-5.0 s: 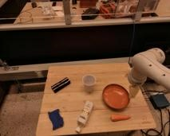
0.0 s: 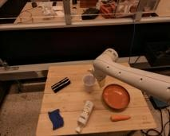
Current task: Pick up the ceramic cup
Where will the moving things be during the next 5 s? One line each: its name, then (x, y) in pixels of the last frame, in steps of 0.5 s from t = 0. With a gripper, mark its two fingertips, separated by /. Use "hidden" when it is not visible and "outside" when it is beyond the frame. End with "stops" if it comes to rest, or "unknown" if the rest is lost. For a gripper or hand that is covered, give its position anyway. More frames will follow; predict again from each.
translucent white cup: (89, 83) (89, 83) (89, 83) (89, 83) (89, 83) (88, 82) (86, 81) (85, 80) (84, 80) stops
robot's right gripper: (100, 88)/(88, 74) (98, 90)/(86, 77) (97, 91)/(85, 78) (96, 92)/(84, 79) (93, 91)/(85, 82) (90, 88)/(88, 85) (89, 85)/(88, 84) (89, 85)/(88, 84) stops

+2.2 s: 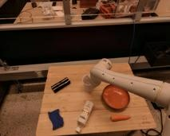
translucent white cup: (89, 83) (87, 82) (86, 81) (84, 80) stops
robot's right gripper: (92, 90)/(86, 83) (90, 85)/(89, 84) (89, 85)/(88, 84) (88, 85)/(87, 84) stops

